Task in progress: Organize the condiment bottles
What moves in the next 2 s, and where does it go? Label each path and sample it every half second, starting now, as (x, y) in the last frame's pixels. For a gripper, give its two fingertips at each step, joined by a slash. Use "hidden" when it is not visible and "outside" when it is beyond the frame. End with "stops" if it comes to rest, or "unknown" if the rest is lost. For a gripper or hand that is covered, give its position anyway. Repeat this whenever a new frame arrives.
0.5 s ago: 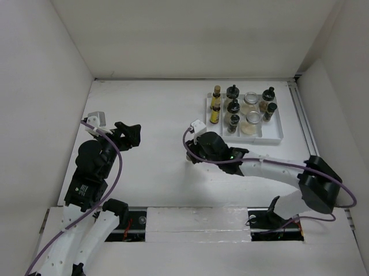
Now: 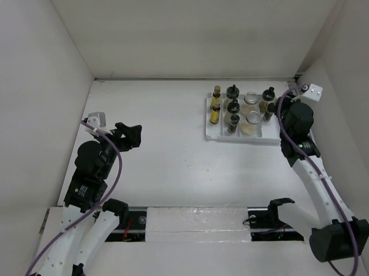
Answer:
robot's right gripper: (279, 97)/(289, 101) (271, 124)/(279, 128) (269, 122)/(280, 127) (273, 104)/(291, 111) (274, 105)/(299, 97)

